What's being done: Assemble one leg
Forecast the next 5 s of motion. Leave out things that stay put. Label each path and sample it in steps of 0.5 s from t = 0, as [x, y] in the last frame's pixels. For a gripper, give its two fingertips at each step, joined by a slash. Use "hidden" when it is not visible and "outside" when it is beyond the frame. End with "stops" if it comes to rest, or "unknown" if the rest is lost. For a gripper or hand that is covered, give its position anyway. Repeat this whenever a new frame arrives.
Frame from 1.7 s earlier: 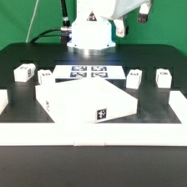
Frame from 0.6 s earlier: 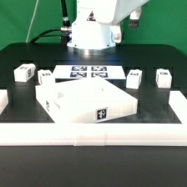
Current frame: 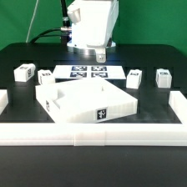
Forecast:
white square tabletop: [86, 101] [86, 101] [86, 101] [86, 101] [86, 101] [85, 101] [84, 102] [88, 103] [105, 104] [125, 106] [137, 108]
robot gripper: [101, 62]/[106, 46] [92, 68]/[94, 53] [83, 75]/[84, 60] [82, 84]/[79, 68] [80, 93]/[75, 77] [78, 95]/[73, 82] [76, 92]/[73, 84] [81, 90]/[80, 86] [101, 92]/[101, 87] [124, 93]/[123, 89] [134, 95]/[133, 91]

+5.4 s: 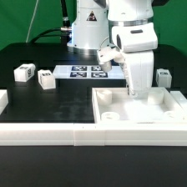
robot gripper: [133, 97]/[132, 93] [136, 98]/[135, 93] [135, 101]/[133, 88] [137, 92]/[135, 79] [139, 84]/[136, 70] [137, 80]/[139, 66] [133, 77]/[154, 67] [139, 73]/[172, 67] [146, 69]/[180, 68] [144, 68]/[179, 68] [147, 67]/[181, 67]

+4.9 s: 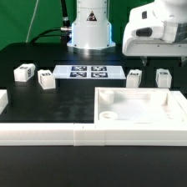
white table leg with tags: [164, 78] [164, 78] [164, 78] [164, 78] [165, 79] [167, 72] [169, 67] [170, 72] [181, 55] [175, 53] [171, 58]
robot gripper: [146, 65]/[181, 66] [148, 71]/[181, 72] [150, 77]/[183, 77] [156, 79]/[174, 79] [158, 79]/[171, 79] [160, 72]/[173, 72] [161, 66]/[176, 66] [162, 70]/[177, 69] [174, 52]/[185, 51] [168, 50]/[182, 50] [163, 55]/[180, 54]

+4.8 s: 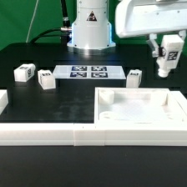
white table leg with tags: [170, 55] [173, 62] [177, 68] [178, 74] [182, 79] [185, 87] [183, 89] [178, 90] [177, 94] [177, 96] [178, 96]
robot gripper: [162, 52]/[178, 51] [165, 59]/[182, 58] [169, 65]/[185, 64] [169, 71]/[185, 70] [174, 77]/[185, 76] [178, 85]/[185, 84] [175, 87]/[185, 85] [170, 87]/[185, 86] [168, 91]/[185, 90] [165, 94]/[185, 91] [161, 95]/[185, 91]

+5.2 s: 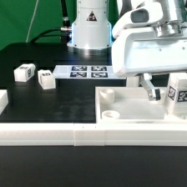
robot gripper: [159, 95]/[185, 91] [165, 82]/[185, 78] [165, 86]/[185, 79] [165, 90]/[185, 80] [170, 89]/[185, 83] [174, 88]/[185, 84] [169, 87]/[185, 86] [164, 86]/[185, 89] [172, 84]/[185, 90] [169, 84]/[185, 94] [169, 86]/[185, 89]

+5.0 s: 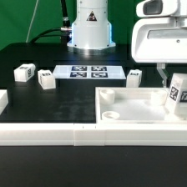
robot gripper: [169, 86]/[185, 89] [165, 89]/[185, 83] [156, 91]/[185, 82] [163, 91]/[185, 81] [167, 93]/[185, 82] [173, 92]/[185, 85] [176, 91]/[185, 86] [175, 91]/[185, 87] [172, 90]/[185, 91] [169, 90]/[185, 96] [173, 90]/[184, 97]

